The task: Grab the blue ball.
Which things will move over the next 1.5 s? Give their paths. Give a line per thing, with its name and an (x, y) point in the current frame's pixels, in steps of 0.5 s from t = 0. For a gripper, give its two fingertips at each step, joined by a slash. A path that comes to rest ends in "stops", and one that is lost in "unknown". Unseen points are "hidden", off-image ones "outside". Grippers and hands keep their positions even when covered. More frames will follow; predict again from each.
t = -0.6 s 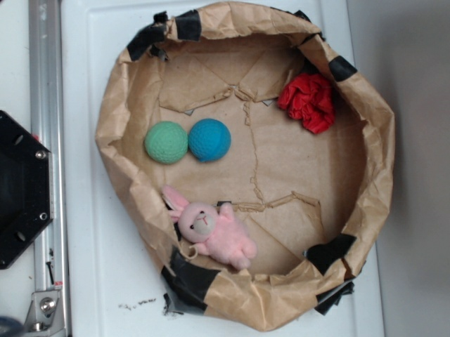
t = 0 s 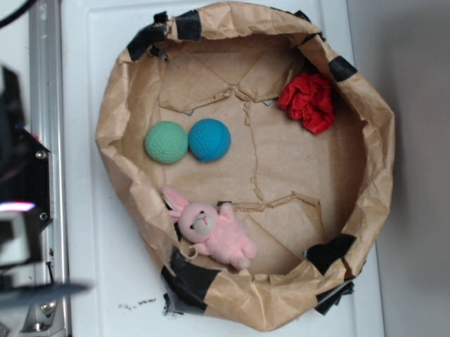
robot's right gripper: (13, 105)/(23, 210) (174, 67)/(189, 152) (227, 94)/(227, 157) (223, 127)/(218, 167)

